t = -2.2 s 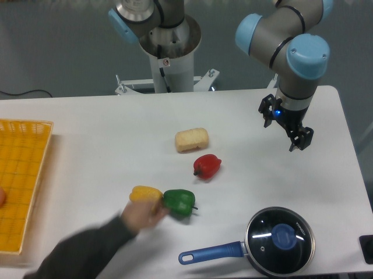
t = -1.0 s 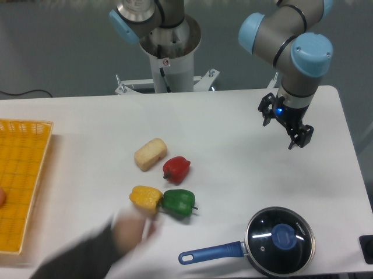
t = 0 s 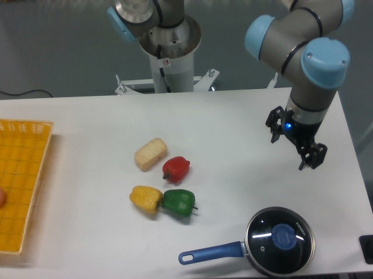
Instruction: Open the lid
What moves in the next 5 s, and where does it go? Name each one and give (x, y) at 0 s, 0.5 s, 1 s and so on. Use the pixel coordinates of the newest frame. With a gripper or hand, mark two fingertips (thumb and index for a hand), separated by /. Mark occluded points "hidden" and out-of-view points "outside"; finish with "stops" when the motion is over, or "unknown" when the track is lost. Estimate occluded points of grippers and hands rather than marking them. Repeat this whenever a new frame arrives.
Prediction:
glass lid with blue knob: (280, 241) (280, 241) (280, 241) (280, 240) (284, 232) stops
dark saucepan with blue handle: (272, 244) (272, 244) (272, 244) (272, 244) (275, 236) stops
human hand: outside outside (170, 277)/(168, 261) (207, 260)/(200, 244) (213, 263)/(200, 234) outside outside outside outside outside outside
gripper: (301, 166)/(275, 142) (302, 182)/(275, 156) (299, 195)/(273, 167) (295, 208)/(268, 180) (287, 207)/(262, 178) (282, 212)/(257, 182) (288, 220)/(263, 190) (297, 230)/(271, 200) (305, 237)/(279, 206) (309, 245)/(283, 213) (307, 245)/(282, 214)

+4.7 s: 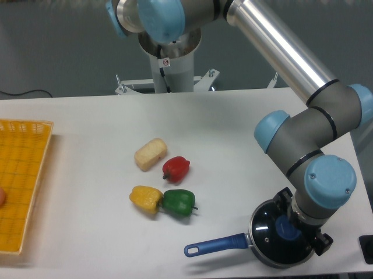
gripper: (309, 246)/(284, 215) (303, 243)/(279, 212) (300, 242)/(276, 212) (298, 242)/(275, 212) (298, 244)/(274, 213) (297, 243)/(275, 212) (298, 243)/(277, 213) (295, 240)/(278, 216) (293, 239)/(278, 218) (293, 238)/(280, 219) (294, 235)/(281, 217)

